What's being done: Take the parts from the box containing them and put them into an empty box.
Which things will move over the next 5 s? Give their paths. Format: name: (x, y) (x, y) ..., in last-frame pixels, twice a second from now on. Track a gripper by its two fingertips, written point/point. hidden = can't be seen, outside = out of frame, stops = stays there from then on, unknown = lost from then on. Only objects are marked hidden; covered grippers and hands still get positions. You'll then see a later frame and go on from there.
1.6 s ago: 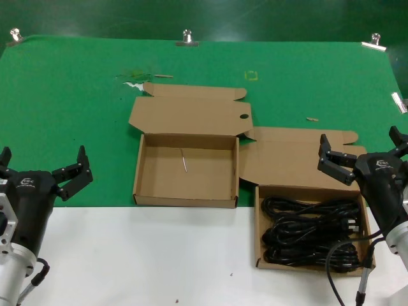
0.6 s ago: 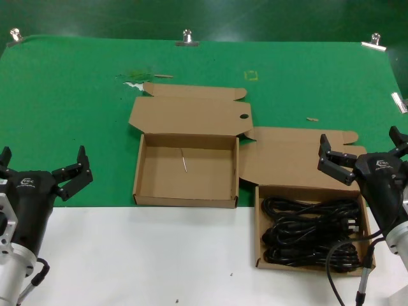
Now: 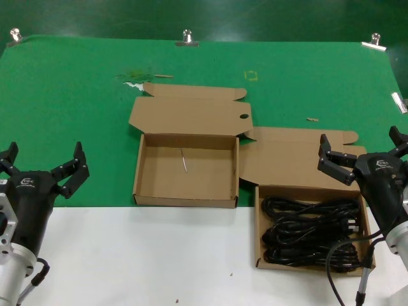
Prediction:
robot's left gripper: (21, 146)/(84, 146) (33, 142)/(75, 142) (47, 139)/(64, 139) (52, 139)/(59, 139) stops
robot's right gripper: (327, 139)/(394, 132) (325, 150)/(391, 139) (301, 159)/(360, 130) (289, 184)/(322, 125) (331, 232)/(321, 166) (332, 242)/(309, 183) (319, 248)/(299, 191) (326, 259)/(306, 203) (325, 255)/(310, 208) (320, 248)/(310, 214) (315, 237)/(311, 224)

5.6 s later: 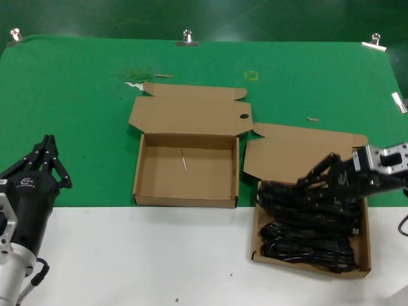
bundled black power cord: (302, 198) (265, 174) (227, 151) (205, 152) (194, 158) (191, 165) (190, 170) (191, 168) (187, 169) (177, 174) (176, 176)
robot's right gripper: (298, 199)/(296, 190) (260, 161)/(259, 152) (225, 152)/(225, 143) (203, 154)/(203, 146) (195, 162)/(195, 154) (190, 168)/(190, 160) (192, 176)/(192, 168) (191, 172)/(191, 164) (192, 171)/(192, 160) (195, 177)/(195, 151) (192, 190)/(195, 146)

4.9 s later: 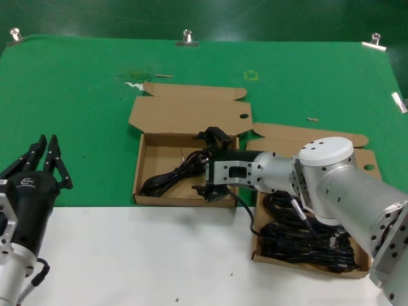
bundled black power cord: (177, 174) (171, 183) stops
open cardboard box: (189, 147) (190, 158) stops
robot's left gripper: (51, 139)/(60, 139) (44, 139)/(66, 140) (29, 143)/(78, 143) (18, 147)/(86, 148) (16, 148)/(87, 149) stops
robot's right gripper: (195, 186)/(196, 144) (173, 209)/(186, 159) (164, 210)/(193, 162) (185, 192)/(228, 155) (237, 167)/(290, 144) (306, 145)/(370, 134) (312, 143)/(377, 133) stops

